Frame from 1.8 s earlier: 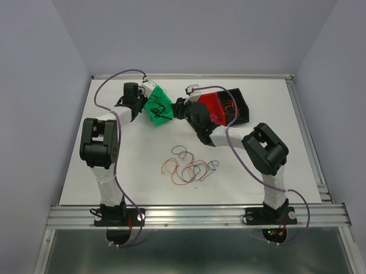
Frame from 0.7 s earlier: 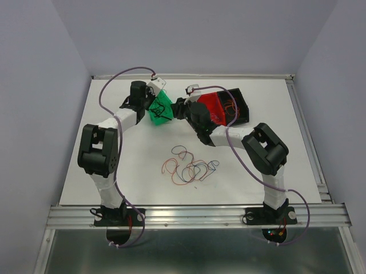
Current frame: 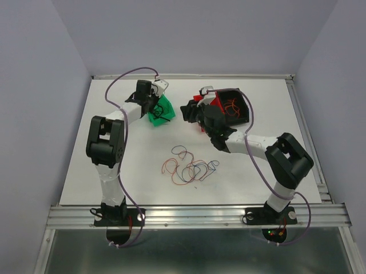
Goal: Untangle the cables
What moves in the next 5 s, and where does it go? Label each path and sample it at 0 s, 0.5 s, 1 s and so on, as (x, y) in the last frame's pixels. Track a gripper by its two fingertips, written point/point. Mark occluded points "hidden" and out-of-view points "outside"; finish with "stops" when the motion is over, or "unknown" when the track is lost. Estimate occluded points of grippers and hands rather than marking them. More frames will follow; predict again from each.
blue cable: (194, 164) (194, 164) (194, 164) (196, 165) (200, 156) (204, 133) (207, 101) (210, 80) (215, 67) (220, 53) (221, 50)
orange cable: (184, 170) (184, 170) (184, 170) (184, 170) (186, 169) (189, 166) (188, 159) (188, 153) (190, 152) stops
robot's left gripper: (150, 103)/(153, 105) (141, 94)/(153, 102) (142, 91)/(158, 103) (162, 106)/(174, 120) (166, 112)/(177, 127) (174, 117)/(184, 134) (178, 116)/(188, 134) (183, 124)/(191, 142) (188, 127)/(196, 145) (188, 114)/(198, 131) (205, 115)/(208, 129)
robot's right gripper: (181, 106)/(188, 105) (191, 126)/(205, 123) (202, 154)/(220, 151) (208, 168)/(221, 167) (210, 148)/(210, 148) (205, 115)/(205, 115) (206, 75)/(206, 75) (207, 54)/(207, 54) (214, 41)/(214, 41) (220, 24)/(220, 24) (221, 20)/(221, 20)

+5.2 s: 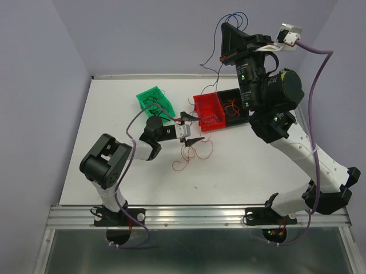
blue cable: (221, 51) (214, 57) (215, 62) (218, 67) (217, 85) (212, 103) (210, 110) stops
robot's left gripper: (202, 119)/(205, 137) (189, 136)/(192, 152) (175, 125)/(182, 140) (173, 125)/(181, 140) (173, 126)/(181, 140) (173, 126)/(181, 141) (174, 129)/(181, 144) stops
robot's right gripper: (224, 21)/(224, 21) (214, 30)/(214, 30) (214, 38)/(214, 38) (222, 51)/(222, 51) (216, 78)/(216, 78) (208, 90)/(208, 90) (211, 102)/(211, 102) (211, 107)/(211, 107) (209, 90)/(218, 91) (201, 85)/(216, 88) (202, 92)/(214, 93)

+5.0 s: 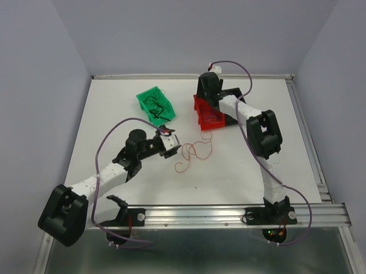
robot's left gripper: (175, 131)/(181, 145) (175, 131)/(181, 145) (175, 131)/(181, 145) (175, 131)/(181, 145) (175, 130)/(181, 145) (175, 130)/(181, 145) (177, 131)/(183, 147) (173, 125)/(181, 141) (150, 110)/(164, 124) (152, 111)/(166, 126) (153, 112)/(166, 127)
robot's right gripper: (202, 92)/(214, 93) (209, 92)/(209, 92) (210, 95)/(210, 95) (204, 104)/(204, 104) (206, 108)/(206, 109) (205, 95)/(213, 97) (203, 104)/(219, 106) (201, 145)/(218, 142) (184, 158)/(200, 149) (192, 147)/(209, 141) (198, 145)/(215, 140)

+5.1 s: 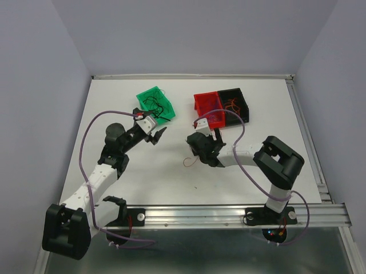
orange cable: (198, 150) (205, 147) (214, 145) (222, 143) (229, 112) (243, 72) (255, 63) (250, 65) (239, 77) (236, 87) (232, 94)
robot's left gripper: (153, 112)/(166, 127) (154, 112)/(167, 127) (155, 112)/(167, 128) (155, 113)/(167, 128) (156, 114)/(168, 129) (166, 118)/(175, 134) stops
robot's right gripper: (200, 145)/(218, 139) (202, 143)/(219, 141) (212, 145)/(212, 145) (225, 123)/(225, 123) (239, 66)/(239, 66) (263, 15)/(263, 15) outside outside (246, 36)/(246, 36) (239, 61)/(239, 61) (228, 78)/(228, 78)

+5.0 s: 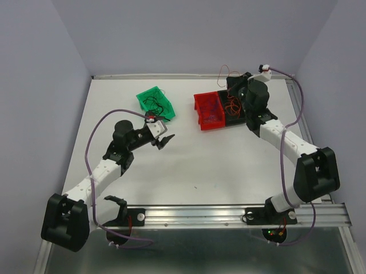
orange cable: (232, 94) (222, 101) (230, 102) (235, 102) (234, 104) (235, 105) (234, 106) (235, 106) (236, 106) (235, 106) (233, 105)
robot's right gripper: (228, 78)/(228, 78) (207, 94)/(207, 94) (226, 98)/(226, 98) (234, 102)/(234, 102) (233, 103)/(233, 103) (232, 108)/(232, 108) (231, 88)/(240, 91) (256, 83)/(270, 94) (245, 94)/(257, 106) (250, 107)/(250, 107) (238, 105)/(238, 105)

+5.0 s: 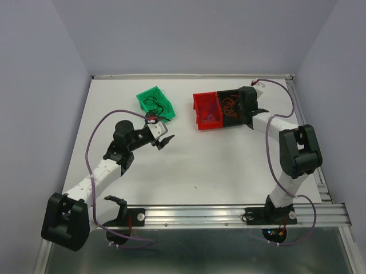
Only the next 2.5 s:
robot's left gripper: (165, 118)/(174, 135) (165, 118)/(175, 135) (165, 118)/(174, 135) (164, 118)/(174, 135) (142, 110)/(159, 121) (124, 124)/(144, 128)
robot's right gripper: (238, 105)/(238, 105) (231, 109)/(231, 109) (228, 103)/(235, 106) (229, 89)/(246, 95) (239, 117)/(256, 123) (240, 126)/(256, 130)

